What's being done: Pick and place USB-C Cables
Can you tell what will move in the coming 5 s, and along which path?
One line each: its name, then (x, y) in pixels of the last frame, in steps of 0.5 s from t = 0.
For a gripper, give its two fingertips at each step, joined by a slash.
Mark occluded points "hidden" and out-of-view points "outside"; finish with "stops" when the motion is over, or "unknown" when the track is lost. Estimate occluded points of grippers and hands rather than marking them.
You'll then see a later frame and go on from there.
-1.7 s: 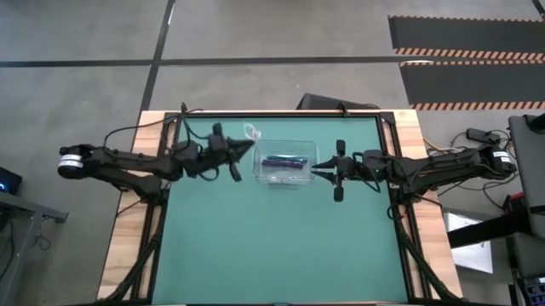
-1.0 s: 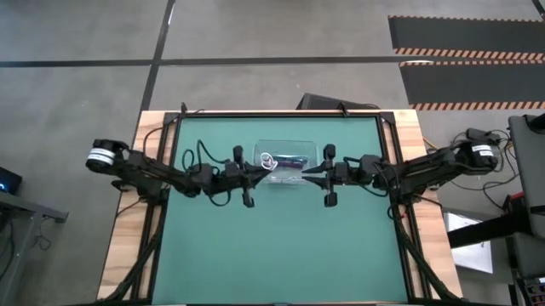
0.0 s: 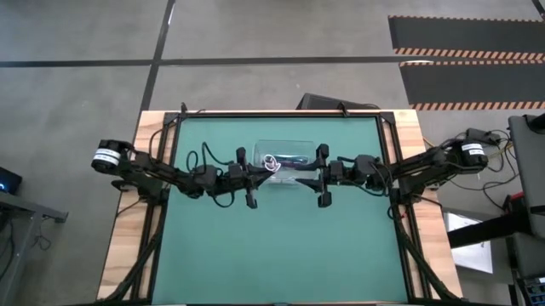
coiled white USB-C cable: (272, 164) (272, 165) (274, 165) (277, 165) (281, 166) (287, 167) (289, 168) (288, 170) hidden hidden hidden
robot's left gripper: (275, 170)/(275, 170) (275, 171)/(275, 171) (275, 171)/(275, 171) (279, 173)/(279, 173) (285, 174)/(285, 174) (291, 175)/(291, 175) (291, 176)/(291, 176) (286, 169)/(288, 180) (269, 167)/(271, 177) (263, 164)/(265, 175) (261, 164)/(263, 175)
robot's right gripper: (296, 177)/(296, 170) (289, 178)/(289, 167) (289, 177)/(289, 167) (287, 174)/(287, 163) (286, 174)/(286, 164) (284, 173)/(284, 166) (284, 171)/(284, 170) (284, 172)/(284, 171) (286, 170)/(286, 170) (292, 160)/(292, 160) (289, 161)/(289, 160)

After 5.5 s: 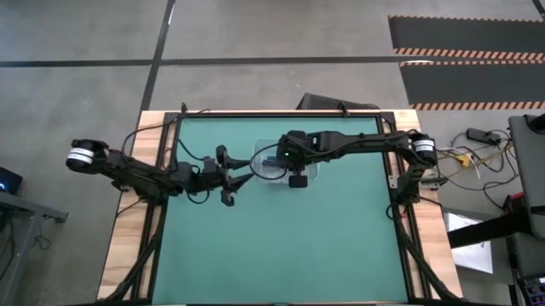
robot's right gripper: (286, 163)/(286, 163) (285, 163)/(285, 163) (283, 164)/(283, 163) (281, 165)/(281, 164) (281, 165)/(281, 164) (281, 166)/(281, 165) (280, 166)/(280, 166) (280, 170)/(280, 169) (279, 167)/(279, 167) (279, 165)/(279, 165) (273, 163)/(273, 163)

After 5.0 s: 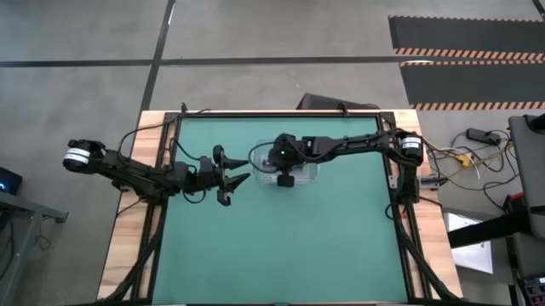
robot's left gripper: (248, 162)/(250, 172) (248, 162)/(250, 172) (248, 162)/(250, 172) (250, 164)/(251, 175) (242, 168)/(243, 179) (231, 182)/(230, 185) (220, 185)/(220, 186) (212, 183)/(211, 183) (215, 184)/(215, 185) (218, 187)/(218, 188) (221, 189)/(221, 190)
robot's right gripper: (274, 163)/(274, 163) (272, 162)/(272, 161) (272, 164)/(272, 158) (275, 168)/(275, 163) (294, 168)/(294, 166) (309, 168)/(309, 167) (324, 167)/(324, 167) (334, 168)/(334, 167) (342, 166)/(342, 165) (350, 164)/(350, 163) (348, 152)/(349, 151)

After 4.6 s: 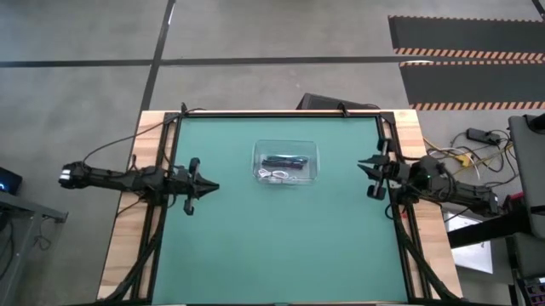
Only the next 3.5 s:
robot's right gripper: (353, 164)/(353, 163) (347, 151)/(347, 151) (343, 154)/(344, 154) stops

